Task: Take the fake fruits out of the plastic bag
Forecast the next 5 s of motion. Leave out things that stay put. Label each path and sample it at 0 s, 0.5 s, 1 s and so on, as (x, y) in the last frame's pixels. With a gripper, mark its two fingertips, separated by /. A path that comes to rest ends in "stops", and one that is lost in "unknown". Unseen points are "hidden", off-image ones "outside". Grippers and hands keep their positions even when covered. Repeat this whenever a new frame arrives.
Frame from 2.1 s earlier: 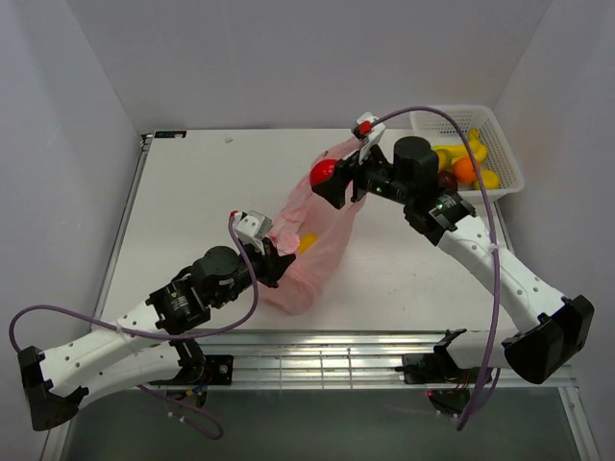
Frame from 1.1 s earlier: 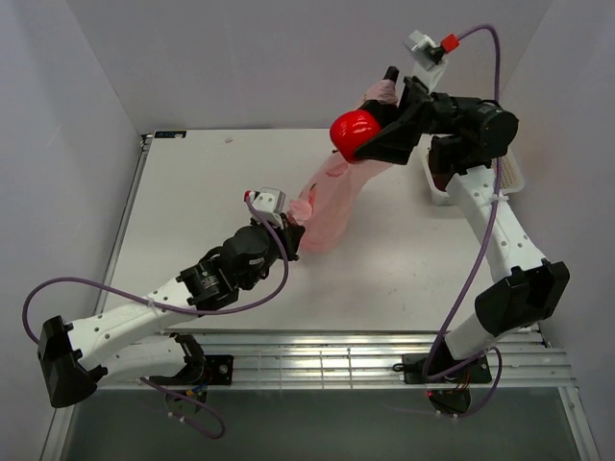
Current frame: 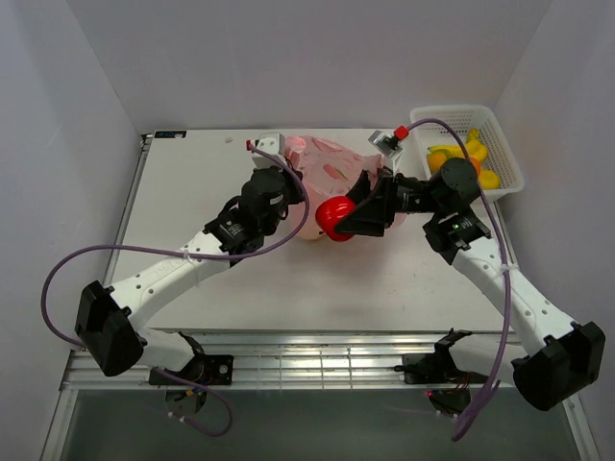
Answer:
pink plastic bag: (341, 186) (310, 173) (295, 199) (324, 219) (313, 221) (298, 193) (291, 148) (294, 153) (284, 175) (283, 179) (279, 192)
red fake apple: (337, 218) (350, 233) (330, 253) (302, 219) (365, 127) (449, 122) (459, 132) (449, 133) (456, 136) stops
yellow fake mango: (313, 228) (276, 195) (262, 219) (275, 236) (270, 242) (258, 227) hidden hidden hidden hidden hidden
robot's left gripper: (299, 172)/(299, 172) (242, 130)/(242, 130) (259, 162)/(259, 162) (289, 197)/(289, 197) (265, 195)/(265, 195) (244, 157)/(244, 157) (245, 89)/(245, 89) (255, 203)/(255, 203) (260, 196)/(260, 196) (264, 203)/(264, 203) (261, 205)/(261, 205)
robot's right gripper: (333, 227)/(326, 214) (347, 245)/(337, 227) (329, 263)/(318, 248) (304, 225)/(287, 217) (354, 130)/(360, 117) (439, 117)/(464, 122) (462, 124)/(493, 128) (439, 140)/(471, 141) (306, 215)/(326, 190) (275, 202)/(299, 183) (267, 220)/(288, 203)

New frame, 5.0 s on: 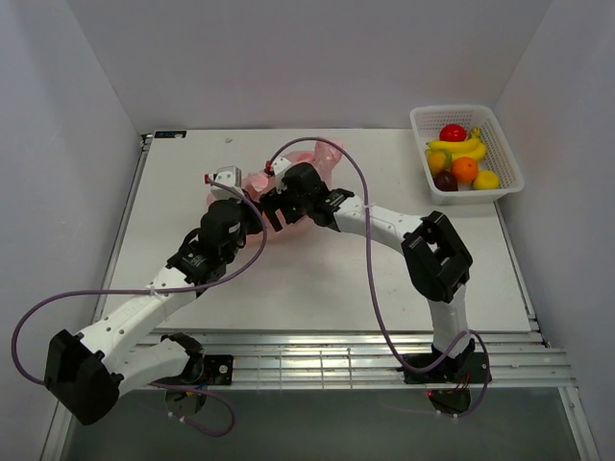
pink plastic bag: (279, 193) (266, 198) (255, 209) (251, 215) (254, 220) (253, 222) (258, 224) (269, 227) (268, 236) (280, 253) (307, 264)
robot's left gripper: (261, 204)/(261, 204) (268, 193)/(268, 193) (269, 198)/(269, 198) (261, 211)/(261, 211) (264, 206)/(264, 206) (267, 202)/(267, 202) (267, 204)/(267, 204) (264, 185)/(264, 185) (279, 181)/(279, 181) (285, 198)/(285, 198) (288, 217)/(288, 217)
robot's right gripper: (266, 221)/(288, 204) (246, 211)/(268, 198) (238, 231)/(258, 218) (236, 242)/(257, 230) (227, 241)/(249, 233) (234, 244)/(257, 239) (236, 244)/(260, 239) (242, 247)/(264, 241) (241, 259)/(262, 249) (267, 274)/(285, 253) (290, 286)/(310, 266)

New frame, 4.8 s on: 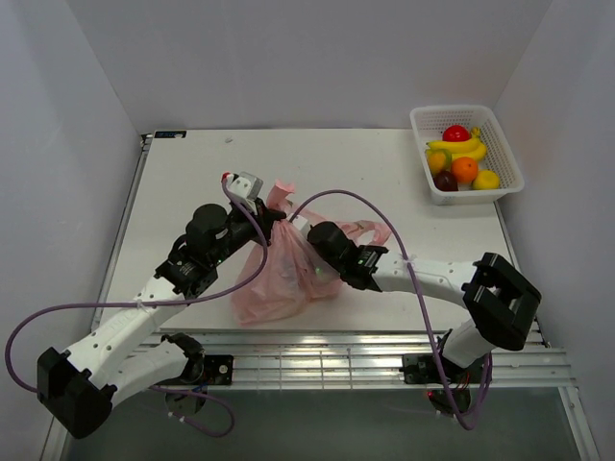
pink plastic bag: (294, 263) (334, 265) (348, 247) (340, 247) (338, 256) (338, 252) (322, 250) (319, 249) (316, 247) (313, 249) (306, 256)
yellow fake mango: hidden (363, 312) (355, 277) (334, 234) (316, 225) (305, 220) (286, 224) (283, 221) (283, 221) (283, 221) hidden
robot's left gripper: (286, 214)/(286, 214) (291, 217)/(291, 217) (317, 194)/(317, 194) (304, 219)/(304, 219) (299, 270)/(299, 270) (302, 270)/(302, 270) (302, 274)/(302, 274) (291, 268)/(303, 277) (268, 243)/(288, 258) (298, 195)/(329, 203) (309, 249)/(309, 249)
robot's right gripper: (281, 280)/(300, 258) (336, 277)/(366, 264) (325, 226)/(359, 216) (316, 230)/(346, 223) (315, 262)/(342, 254) (311, 241)/(339, 233) (302, 242)/(330, 236) (300, 248)/(327, 240) (335, 258)/(364, 247) (357, 261)/(384, 250) (343, 277)/(367, 263)

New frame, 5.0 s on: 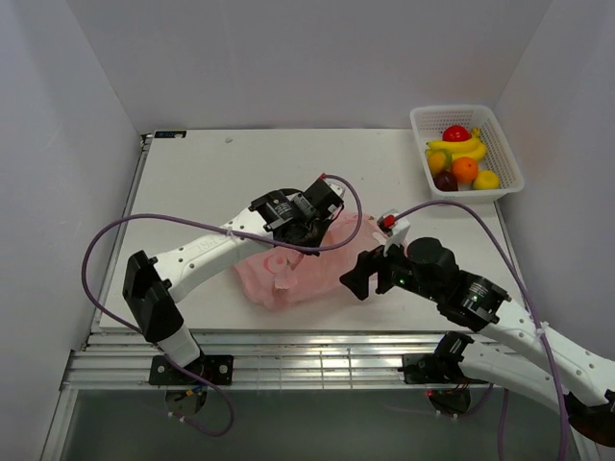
pink plastic bag: (306, 256) (327, 248) (330, 259) (330, 256) (321, 257) (317, 256) (317, 254) (322, 257) (320, 268) (309, 271) (321, 270)
robot's left gripper: (310, 248)/(310, 248) (312, 227)/(312, 227) (307, 228)/(307, 228) (318, 229)/(318, 229) (321, 229)/(321, 229) (316, 234)/(316, 234) (308, 230)/(308, 230) (318, 235)/(318, 235) (329, 239)/(329, 239) (317, 244)/(317, 244) (332, 242)/(332, 242)
robot's right gripper: (339, 278)/(363, 262) (313, 253)/(339, 240) (334, 275)/(360, 267) (311, 246)/(339, 240) (299, 254)/(326, 250) (308, 248)/(311, 247) (337, 249)/(338, 249) (316, 257)/(332, 250) (291, 255)/(317, 248) (292, 260)/(304, 257) (303, 250)/(304, 249)

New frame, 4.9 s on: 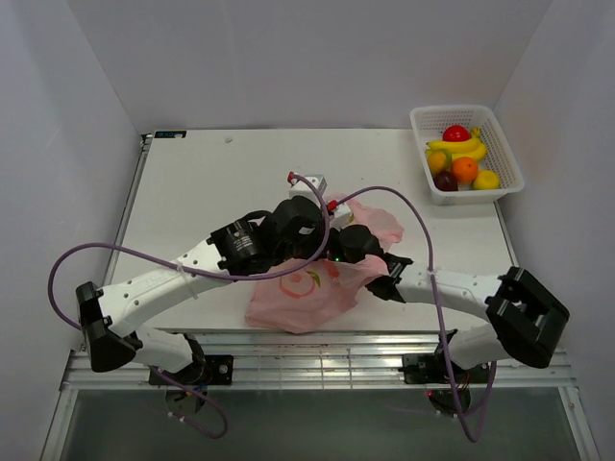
pink plastic bag: (318, 270) (338, 271) (338, 271) (341, 271) (337, 277) (334, 275) (344, 260) (338, 243) (329, 247) (318, 231) (317, 218)
yellow fake mango: hidden (357, 285) hidden hidden hidden (344, 252) (361, 229) (334, 262) (380, 173) (460, 130) (466, 150)
robot's left gripper: (328, 241)/(328, 241) (319, 238)/(319, 238) (337, 247)/(337, 247) (341, 250)/(341, 250) (341, 254)/(341, 254) (337, 252)/(337, 252) (323, 236)/(323, 236) (319, 220)/(319, 220) (312, 218)/(312, 218) (297, 199)/(297, 199) (286, 186)/(319, 185)
robot's right gripper: (298, 249)/(298, 249) (331, 250)/(336, 248) (313, 272)/(340, 264) (328, 271)/(357, 267) (337, 291)/(366, 288) (334, 273)/(355, 268) (350, 248)/(369, 236) (329, 303)/(327, 276) (358, 196)/(381, 179) (450, 141)/(476, 143) (459, 143)/(490, 149)

